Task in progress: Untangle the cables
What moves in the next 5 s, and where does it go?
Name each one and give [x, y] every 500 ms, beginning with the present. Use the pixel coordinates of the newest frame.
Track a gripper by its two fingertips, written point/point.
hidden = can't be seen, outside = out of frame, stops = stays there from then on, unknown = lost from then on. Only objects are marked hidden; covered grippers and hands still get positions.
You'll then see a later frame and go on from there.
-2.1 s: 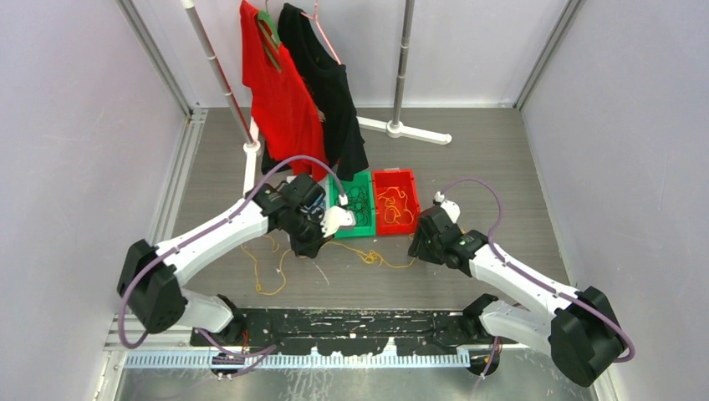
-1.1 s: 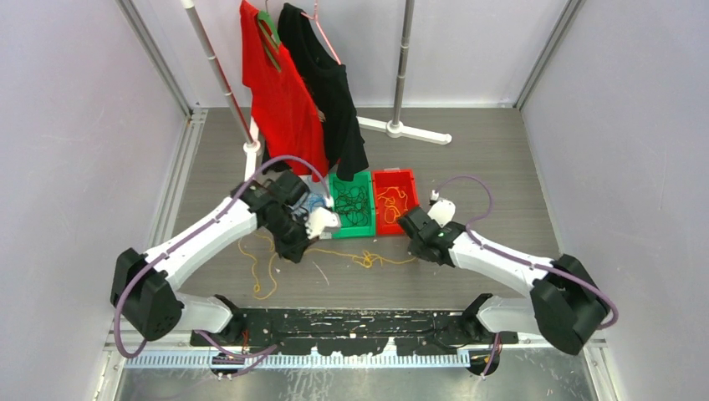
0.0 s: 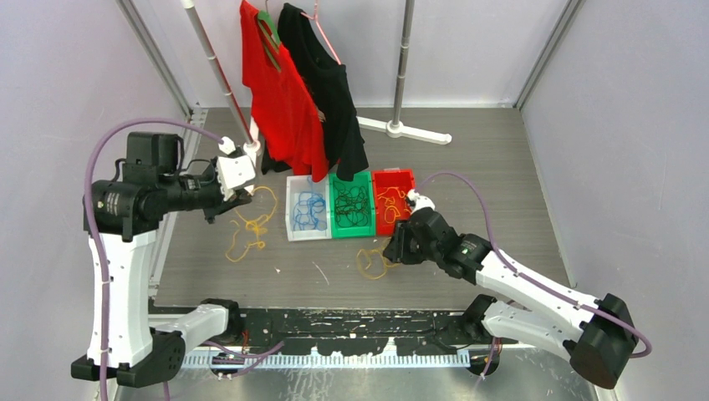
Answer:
yellow cable: [251, 225] [271, 227] [273, 210] [272, 198] [319, 119] [389, 102] [419, 114] [430, 120] [413, 136] [401, 158] [399, 197]
yellow cable: [376, 259] [392, 254] stops
robot's left gripper: [251, 197]/[252, 198] [258, 188]/[258, 189] [256, 170]/[257, 171] [255, 155]/[256, 157] [299, 85]/[299, 86] [384, 52]/[385, 53] [425, 59]/[425, 60] [436, 71]/[436, 72] [416, 93]/[416, 94] [398, 101]/[399, 102] [391, 158]/[391, 159]
robot's right gripper: [384, 252]/[394, 252] [336, 215]/[359, 202] [277, 250]/[295, 224] [288, 200]/[288, 200] [341, 177]/[360, 165] [361, 189]/[385, 177] [391, 171]/[417, 166] [415, 155]/[421, 155] [405, 174]/[413, 174] [409, 194]/[425, 196] [446, 201]/[458, 207]

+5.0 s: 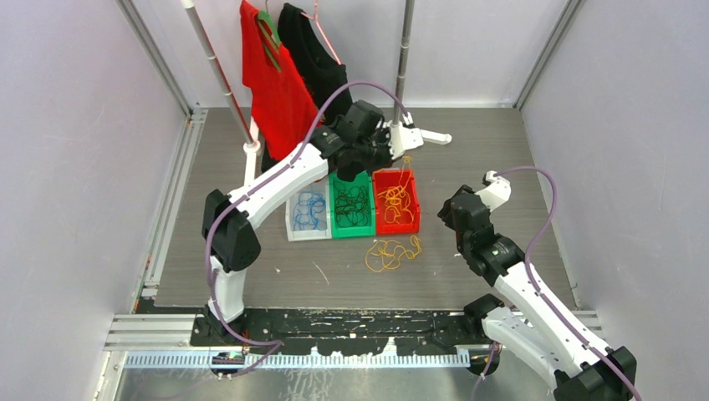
yellow cable: [399, 196] [404, 215] [403, 215] [401, 213] [400, 211] [397, 204] stops
yellow cable: [392, 254] [392, 254] [392, 254] [392, 254] [392, 254] [392, 254] [386, 255] [402, 212] [397, 200] [396, 206] [395, 206]
red shirt: [282, 95] [282, 95] [282, 95] [282, 95] [282, 95] [282, 95] [275, 89] [272, 84] [278, 88] stops
black shirt: [325, 97] [325, 97] [325, 97] [325, 97] [325, 97] [323, 99] [301, 115] stops
green hanger: [269, 37] [269, 37] [269, 37] [269, 37] [269, 37] [268, 36] [257, 27] stops
pink hanger: [320, 31] [320, 31] [320, 31] [320, 31] [320, 31] [319, 31] [303, 31] [295, 32] [302, 33] stops
robot's left gripper: [391, 164]/[391, 165] [402, 197]/[402, 198] [393, 189]/[393, 190] [388, 181]/[388, 182] [395, 170]/[395, 189] [381, 149]/[387, 177] [302, 141]/[321, 162] [258, 152]/[283, 164] [241, 153]/[269, 165] [226, 168]/[256, 178] [217, 189]/[247, 197]
robot's right gripper: [447, 202]/[459, 209] [454, 202]/[465, 209] [454, 202]/[465, 208] [445, 204]/[456, 210] [440, 206]/[454, 214] [414, 227]/[432, 234] [414, 253]/[417, 254] [423, 203]/[423, 203] [420, 162]/[420, 162] [398, 191]/[399, 191] [382, 190]/[409, 189]

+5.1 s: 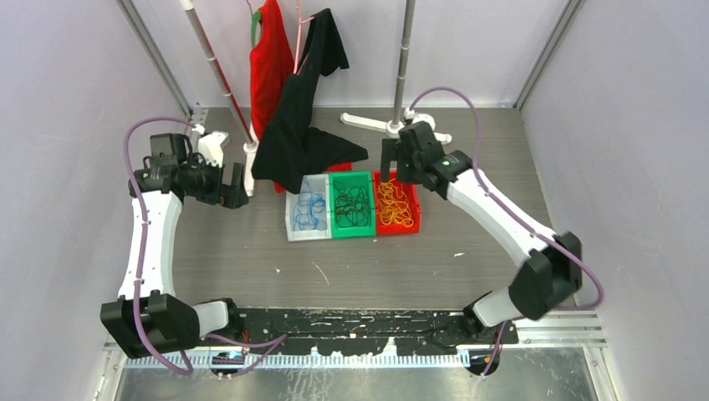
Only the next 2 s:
robot's left gripper: [217, 192]/[247, 199] [240, 225]/[266, 229] [241, 198]/[267, 201] [247, 193]/[275, 198] [246, 194]/[274, 198]
robot's right gripper: [384, 174]/[417, 174] [473, 195]/[504, 212] [484, 205]/[511, 223] [462, 195]/[491, 206] [460, 193]/[489, 203]

